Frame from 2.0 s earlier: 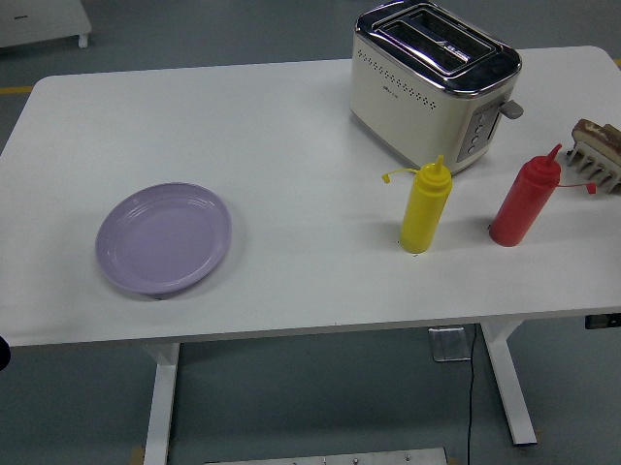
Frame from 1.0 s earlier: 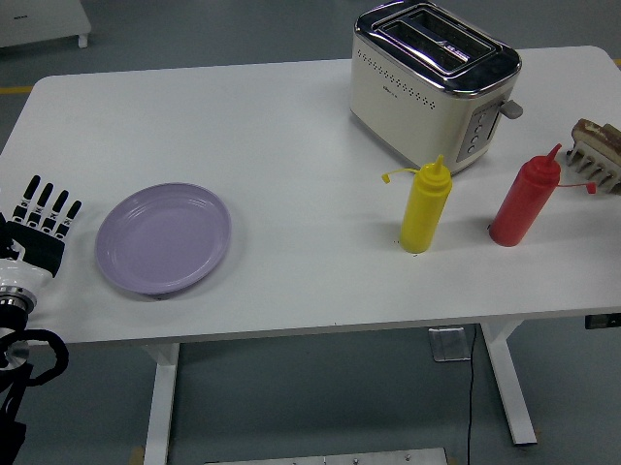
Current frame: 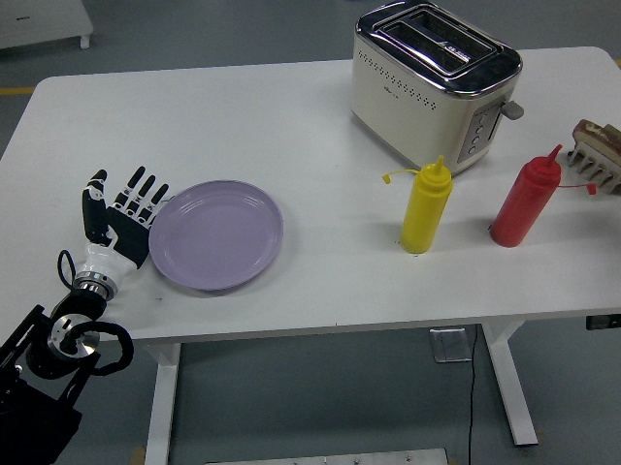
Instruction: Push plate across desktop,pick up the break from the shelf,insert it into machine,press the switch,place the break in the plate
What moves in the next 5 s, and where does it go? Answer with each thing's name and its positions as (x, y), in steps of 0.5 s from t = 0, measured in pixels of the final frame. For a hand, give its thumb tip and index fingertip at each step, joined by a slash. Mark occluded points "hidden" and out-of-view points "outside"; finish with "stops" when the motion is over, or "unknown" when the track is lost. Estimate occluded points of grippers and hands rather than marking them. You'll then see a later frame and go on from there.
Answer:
purple plate: (216, 235) (253, 242) (277, 245) (296, 246) (306, 246) stops
slice of bread: (601, 149) (601, 149) (601, 149) (601, 149) (601, 143) (604, 112) (609, 46) (615, 6) (571, 1) (487, 3) (450, 7)
left robot hand: (103, 171)/(143, 168) (146, 169)/(184, 167) (173, 166)/(211, 165) (196, 162)/(233, 164) (186, 148)/(225, 148) (127, 127)/(169, 123) (13, 122)/(61, 108) (0, 134)/(1, 120) (0, 144)/(0, 127) (0, 146)/(0, 130) (0, 149)/(0, 133)
right robot hand: outside (599, 151)/(619, 112) (592, 152)/(616, 112) (592, 150)/(607, 120) (605, 131)/(613, 109) (619, 90)/(619, 67) outside outside outside outside (468, 0)/(475, 0)

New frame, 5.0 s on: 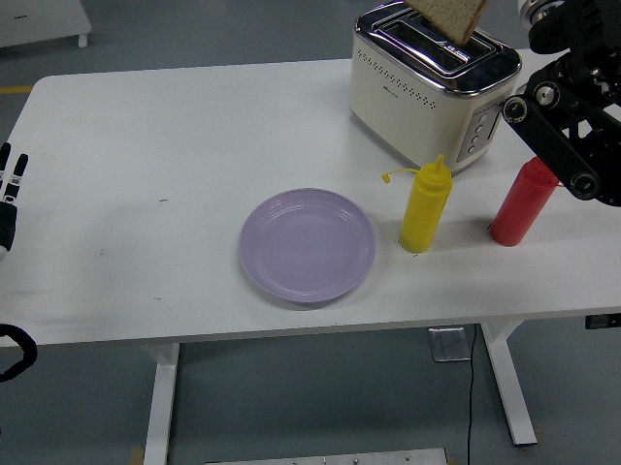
slice of bread: (450, 7) (443, 12) (437, 20) (440, 25) (436, 28) (416, 43) stops
right robot hand: (468, 0)/(475, 0) (458, 0)/(466, 0) (449, 0)/(456, 0) (449, 0)/(457, 0) (439, 6)/(449, 0) (460, 0)/(466, 0) (532, 1)/(538, 0) (556, 27)/(558, 21) (541, 74)/(538, 63) (528, 95)/(524, 86) (517, 108)/(512, 101)

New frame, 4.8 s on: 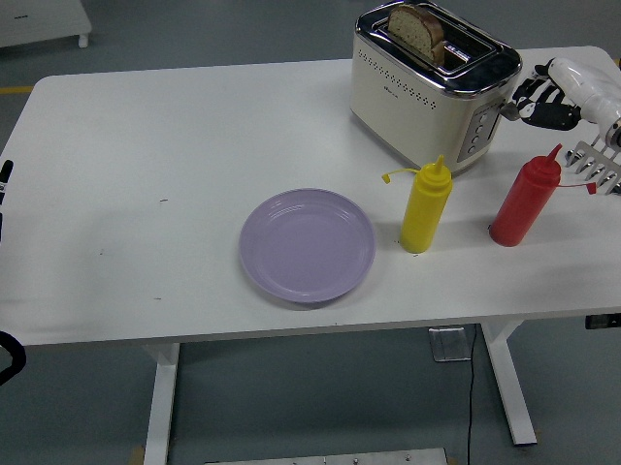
slice of bread: (416, 43) (416, 45) (414, 49) (413, 56) (412, 58) (413, 54) (413, 48) stops
gray toaster lever: (510, 111) (507, 115) (503, 121) (497, 131) (493, 138) (498, 129) (506, 118) stops
right robot hand: (519, 106)/(514, 98) (515, 112)/(509, 106) (510, 119)/(503, 115) (503, 129)/(496, 125) (500, 135)/(493, 131) (506, 124)/(499, 123) (526, 75)/(521, 62) (516, 27)/(518, 13) (475, 11)/(485, 0) (433, 22)/(447, 0) (409, 27)/(429, 1)

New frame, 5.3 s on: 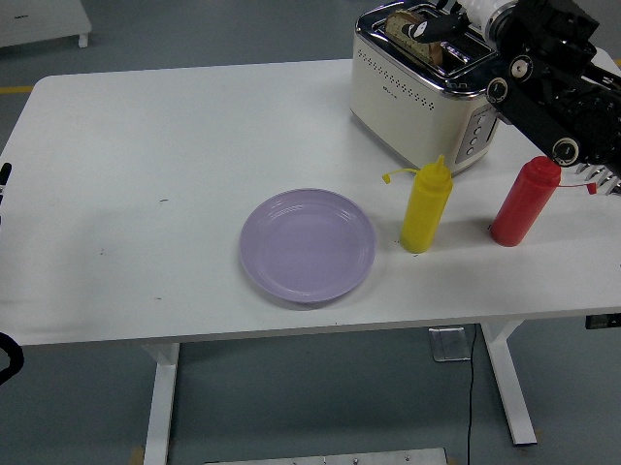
slice of bread: (413, 46) (413, 46) (413, 46) (414, 46) (417, 42) (419, 22) (419, 3) hidden (281, 64) (265, 174) (284, 214)
right robot hand: (404, 29)/(423, 2) (392, 37)/(411, 6) (392, 39)/(408, 8) (403, 31)/(409, 9) (408, 23)/(414, 7) (413, 4)/(419, 0) (413, 0)/(420, 0) outside (270, 40)/(262, 33) (250, 130)/(241, 113) (269, 175)/(261, 160)

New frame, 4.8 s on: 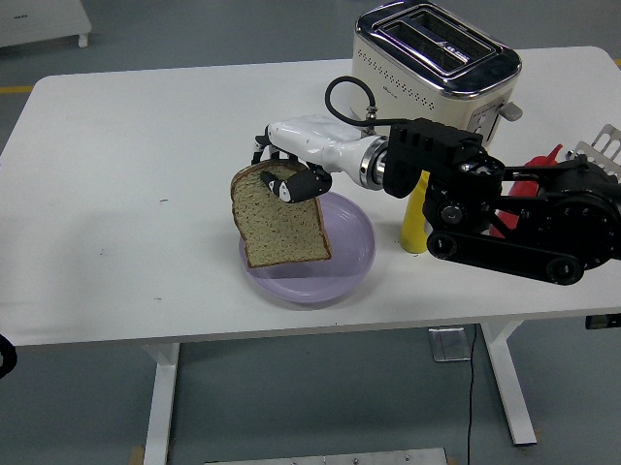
slice of bread: (279, 215) (290, 211) (300, 218) (302, 224) (299, 225) (300, 231) stops
right robot hand: (264, 175)/(255, 161) (277, 173)/(269, 159) (288, 178)/(281, 165) (293, 185)/(286, 170) (278, 182)/(280, 161) (272, 119)/(277, 95) outside outside outside outside outside

